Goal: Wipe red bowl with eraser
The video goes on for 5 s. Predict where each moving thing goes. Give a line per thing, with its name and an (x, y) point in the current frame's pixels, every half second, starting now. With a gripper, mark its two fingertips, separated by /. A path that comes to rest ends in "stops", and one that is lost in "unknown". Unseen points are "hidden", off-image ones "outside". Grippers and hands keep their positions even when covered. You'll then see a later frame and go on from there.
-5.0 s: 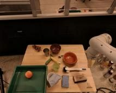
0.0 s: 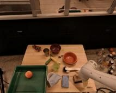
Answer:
robot's right gripper: (85, 86)/(77, 74) (85, 86)/(77, 74) (86, 86)/(77, 74) (86, 85)/(77, 74) (86, 85)/(77, 74) (85, 85)/(77, 74) (85, 85)/(77, 74) (85, 85)/(76, 73) (85, 84)/(76, 73) (83, 83)/(78, 75) (82, 80)/(81, 78)

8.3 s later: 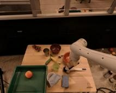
brown and black eraser: (72, 65) (71, 63) (71, 62) (72, 61) (72, 59) (72, 57) (71, 58) (70, 60) (73, 59) (72, 57) (70, 57)
robot's right gripper: (72, 63)/(72, 63) (71, 61)/(71, 61) (70, 60)/(70, 60) (71, 60)/(71, 59) (72, 58)/(72, 57) (71, 55)/(71, 54) (68, 56)/(67, 56) (68, 59)/(68, 58) (74, 59)/(73, 58) (72, 55)/(71, 54) (68, 55)/(68, 55)

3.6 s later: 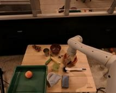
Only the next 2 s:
brown and black eraser: (70, 60) (74, 59) (72, 57) (70, 57) (69, 59)
robot's right gripper: (70, 59)/(69, 59) (74, 58)/(73, 57) (71, 55)/(71, 54) (68, 56)/(67, 55) (69, 59)/(69, 58)

